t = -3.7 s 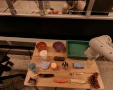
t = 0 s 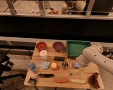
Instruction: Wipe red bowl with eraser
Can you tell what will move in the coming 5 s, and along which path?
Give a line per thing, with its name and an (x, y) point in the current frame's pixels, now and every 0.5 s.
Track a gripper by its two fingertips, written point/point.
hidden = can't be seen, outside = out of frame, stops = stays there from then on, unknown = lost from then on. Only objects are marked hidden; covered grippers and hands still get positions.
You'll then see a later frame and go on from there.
robot's right gripper: (80, 72)/(76, 59) (78, 72)/(75, 59) (77, 72)/(74, 59) (71, 67)/(68, 54) (67, 64)/(64, 52) (62, 64)/(59, 52) (58, 65)/(55, 52) (57, 62)/(54, 50) (58, 60)/(55, 49) (57, 59)/(54, 48) (58, 59)/(56, 49)

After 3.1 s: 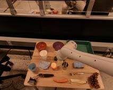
robot's right gripper: (58, 64)/(54, 52) (58, 61)/(54, 50) (58, 60)/(55, 49) (57, 59)/(54, 48) (59, 60)/(56, 49) (61, 60)/(58, 50) (63, 62)/(60, 53) (61, 62)/(58, 53) (58, 61)/(55, 51) (60, 62)/(57, 52) (60, 62)/(57, 53)

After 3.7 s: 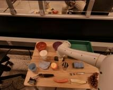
black rectangular eraser: (59, 59) (60, 58) (60, 58) (60, 58) (60, 58) (60, 57) (60, 57) (61, 57) (61, 57) (61, 56) (61, 55)
robot's right gripper: (60, 62)/(56, 52) (59, 61)/(56, 52) (60, 62)/(57, 53) (60, 62)/(57, 54) (60, 60)/(59, 56) (60, 58)/(60, 58) (61, 58)/(60, 58) (61, 58)/(61, 57) (61, 58)/(61, 57) (62, 57)/(61, 56) (62, 54)/(62, 53)

